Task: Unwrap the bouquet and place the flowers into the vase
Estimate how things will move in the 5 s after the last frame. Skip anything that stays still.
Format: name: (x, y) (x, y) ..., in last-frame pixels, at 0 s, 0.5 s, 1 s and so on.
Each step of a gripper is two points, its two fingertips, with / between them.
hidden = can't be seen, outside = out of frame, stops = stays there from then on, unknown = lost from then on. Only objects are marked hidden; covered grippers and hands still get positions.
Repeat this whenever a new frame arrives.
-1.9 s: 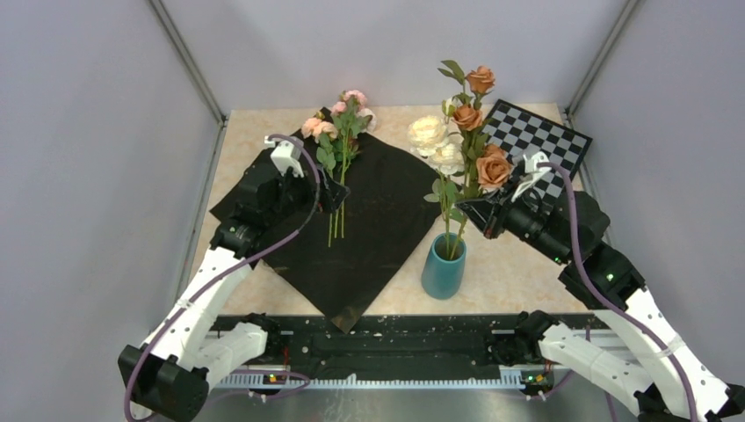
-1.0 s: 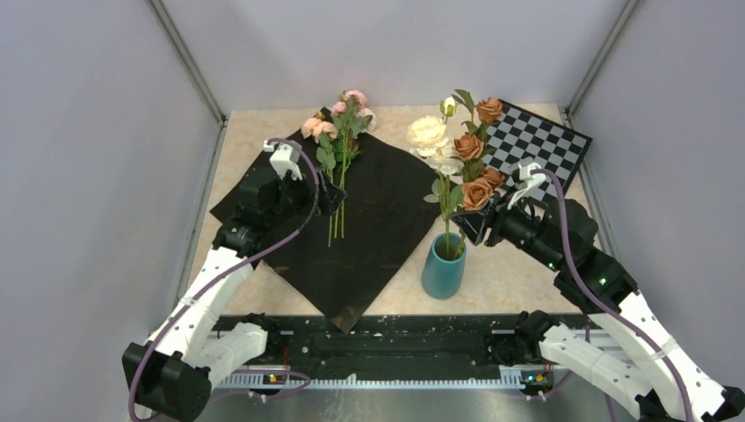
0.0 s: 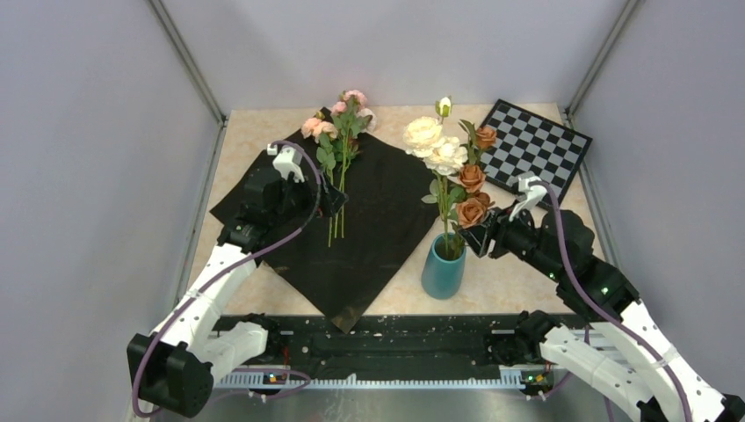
robot's left gripper: (319, 196)/(347, 196) (319, 197)/(346, 197) (315, 199)/(343, 198) (311, 215)/(339, 213) (320, 219)/(342, 215) (333, 191)/(349, 189) (339, 176)/(348, 175) (341, 171)/(347, 171) stops
robot's right gripper: (458, 228)/(471, 223) (471, 222)/(496, 209) (467, 173)/(498, 162) (427, 120)/(458, 105) (394, 110)/(421, 95) (429, 61)/(458, 57) (449, 101)/(471, 105) (457, 127)/(477, 131) (457, 132)/(476, 137) stops

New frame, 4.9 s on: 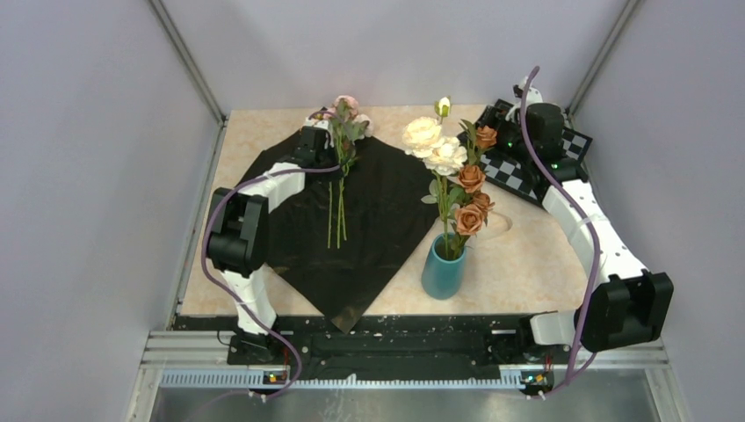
bright pink peony stem: (342, 154) (335, 140) (337, 160) (328, 144) (335, 157) (339, 144) (347, 133) (372, 133) (396, 134) (399, 134) (392, 132)
pale pink peony stem: (349, 166) (342, 158) (342, 173) (337, 161) (344, 176) (349, 165) (357, 155) (376, 155) (394, 155) stops
robot's left gripper: (342, 174)/(342, 174) (339, 160)/(339, 160) (341, 186)/(341, 186) (336, 167)/(336, 167) (339, 185)/(339, 185) (344, 171)/(344, 171) (352, 163)/(352, 163) (373, 161)/(373, 161) (398, 164)/(398, 164) (402, 164)/(402, 164) (395, 163)/(395, 163)
robot's right gripper: (460, 136)/(479, 141) (461, 138)/(481, 142) (462, 146)/(483, 151) (463, 148)/(486, 153) (462, 149)/(485, 154) (445, 157)/(464, 163) (416, 167)/(429, 176) (400, 163)/(409, 172) (397, 161)/(406, 169) (398, 161)/(401, 164) (398, 164)/(398, 164)

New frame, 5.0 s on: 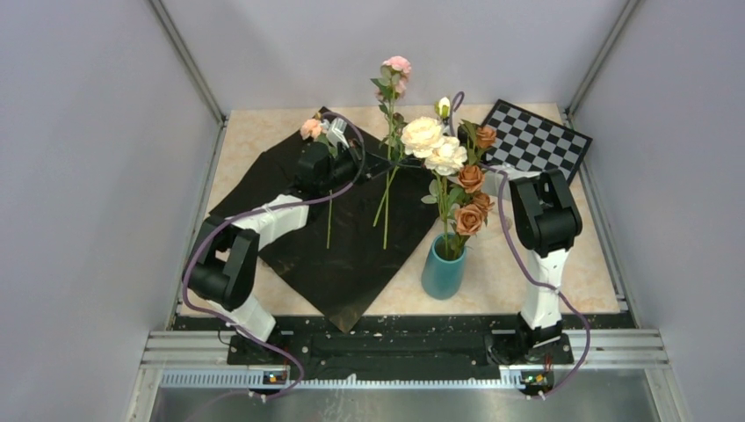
bright pink peony stem: (391, 132) (356, 124) (344, 128) (341, 125) (348, 118) (373, 107) (402, 97) (430, 102) (446, 111) (452, 140) (448, 158)
pale pink peony stem: (393, 161) (384, 169) (386, 178) stops
robot's left gripper: (393, 163)/(393, 163) (364, 158)/(364, 158) (353, 167)/(353, 167) (347, 169)/(347, 169) (346, 175)/(346, 175) (369, 182)/(369, 182) (413, 173)/(413, 173) (450, 170)/(450, 170) (454, 175)/(454, 175) (451, 203)/(451, 203) (446, 214)/(446, 214)
robot's right gripper: (398, 164)/(398, 164) (383, 171)/(383, 171) (385, 180)/(392, 183) (403, 169)/(415, 172) (460, 150)/(475, 157) (498, 126)/(518, 135) (508, 129)/(530, 137) (511, 137)/(536, 143) stops

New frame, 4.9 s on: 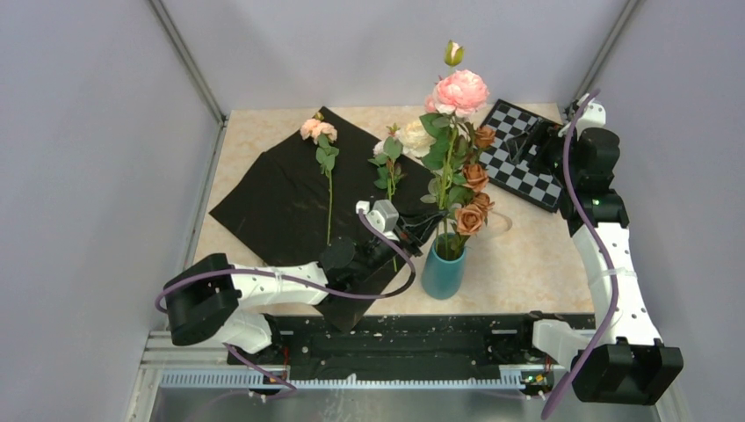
bright pink peony stem: (451, 154) (441, 171) (419, 196) (414, 194) (418, 194) (421, 194) (417, 194) stops
robot's left gripper: (447, 210)/(447, 210) (445, 220)/(447, 222) (439, 219)/(448, 230) (431, 209)/(442, 219) (432, 208)/(437, 213) (439, 213)/(439, 213) (430, 211)/(441, 223) (384, 200)/(412, 223) (346, 199)/(377, 213) (357, 197)/(385, 200) (388, 196)/(404, 198)

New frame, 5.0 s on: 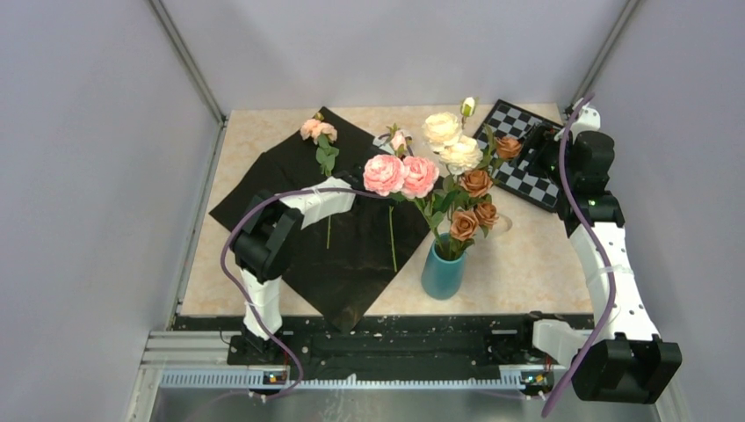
pale pink peony stem: (389, 181) (389, 181) (392, 180) (401, 165) (417, 155) (423, 153) (425, 153) (428, 153) (507, 109) (579, 83) (621, 75)
robot's left gripper: (388, 198)/(404, 200) (388, 202)/(399, 203) (390, 201)/(391, 201) (395, 191)/(395, 191) (413, 183)/(413, 183) (418, 181)/(418, 181) (420, 183)/(420, 183) (414, 184)/(422, 184) (380, 181)/(402, 179) (327, 178)/(352, 172) (307, 178)/(336, 176)
robot's right gripper: (507, 145)/(531, 151) (506, 145)/(530, 151) (500, 154)/(522, 160) (469, 173)/(484, 180) (431, 177)/(440, 184) (418, 168)/(423, 173) (414, 169)/(416, 171) (416, 168)/(416, 168) (483, 136)/(483, 136) (554, 103)/(554, 103) (588, 106)/(588, 106)

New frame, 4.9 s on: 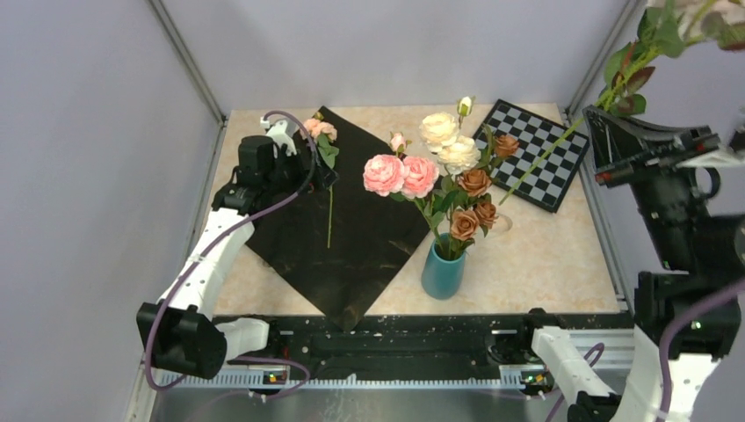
pale pink peony stem: (632, 72) (572, 89) (527, 106) (499, 124) (477, 143) (469, 161) (465, 185) (460, 207) stops
robot's left gripper: (309, 178)/(337, 176) (292, 179)/(324, 180) (290, 181)/(322, 180) (289, 182)/(321, 181) (288, 182)/(320, 182) (288, 185)/(320, 184) (288, 186)/(320, 184) (289, 186)/(320, 184) (289, 186)/(320, 185) (291, 186)/(322, 185) (294, 189)/(325, 187)
robot's right gripper: (588, 102)/(589, 102) (525, 135)/(525, 135) (500, 158)/(500, 158) (475, 168)/(475, 168) (460, 179)/(460, 178) (457, 196)/(457, 196) (455, 207)/(460, 197) (455, 204)/(462, 189) (455, 200)/(459, 192) (457, 212)/(469, 191) (476, 214)/(497, 189)

